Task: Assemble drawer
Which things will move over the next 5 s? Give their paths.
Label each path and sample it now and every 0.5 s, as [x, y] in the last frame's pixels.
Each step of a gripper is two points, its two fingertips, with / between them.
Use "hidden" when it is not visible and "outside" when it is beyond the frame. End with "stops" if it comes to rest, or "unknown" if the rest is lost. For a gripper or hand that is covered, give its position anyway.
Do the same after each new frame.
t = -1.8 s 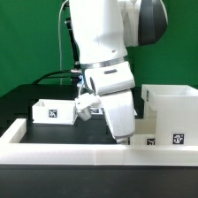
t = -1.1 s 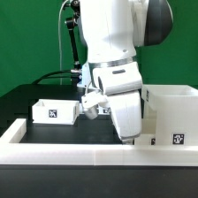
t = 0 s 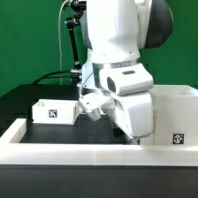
white drawer with knob: [157, 136] [164, 136] [167, 136] stops
gripper: [130, 150]/[118, 138] [140, 149]/[128, 137] [130, 150]/[117, 138] [91, 140]/[84, 129] [80, 118]/[76, 109] [77, 118]/[78, 109] [68, 115]/[77, 107] [55, 105]/[76, 99] [53, 103]/[79, 99] [54, 99]/[81, 97] [55, 100]/[81, 97]

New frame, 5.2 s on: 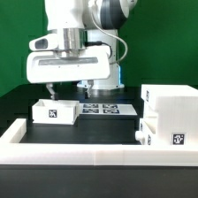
white drawer with knob: [56, 112] [56, 112] [56, 112] [62, 112] [70, 111] [78, 112] [86, 112] [93, 112] [100, 111] [107, 109] [109, 112]
gripper: [58, 101]/[84, 99] [61, 110]/[86, 109] [60, 115]/[84, 114] [70, 114]/[77, 114] [84, 114]/[85, 114] [100, 109]/[101, 109] [99, 108]/[101, 107] [99, 108]/[100, 108] [98, 108]/[98, 108] [97, 106]/[97, 106] [97, 108]/[97, 108]

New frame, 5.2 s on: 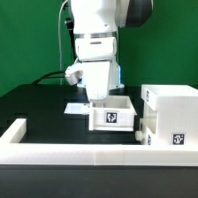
white drawer with knob: [110, 113] [120, 114] [122, 115] [126, 116] [129, 116] [130, 116] [131, 116] [136, 116] [143, 116] [145, 116] [145, 116]
gripper: [100, 111]/[100, 110] [107, 113]/[106, 112] [109, 113]/[109, 112] [113, 114]/[113, 114] [115, 114]/[115, 114] [115, 114]/[114, 114] [115, 114]/[114, 114] [118, 114]/[118, 113] [129, 114]/[129, 113] [130, 114]/[128, 112] [134, 104]/[130, 97]

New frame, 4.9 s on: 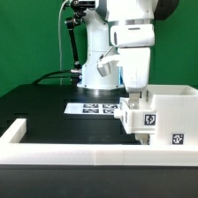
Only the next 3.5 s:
white drawer with knob: [145, 116] [145, 116] [145, 116] [145, 116] [145, 116] [148, 116] [149, 116] [160, 116]
gripper: [134, 108]/[131, 101] [118, 88]/[114, 82] [106, 91]/[103, 84] [114, 113]/[108, 103] [114, 120]/[108, 109] [120, 122]/[114, 110] [123, 122]/[119, 110] [134, 125]/[128, 116]

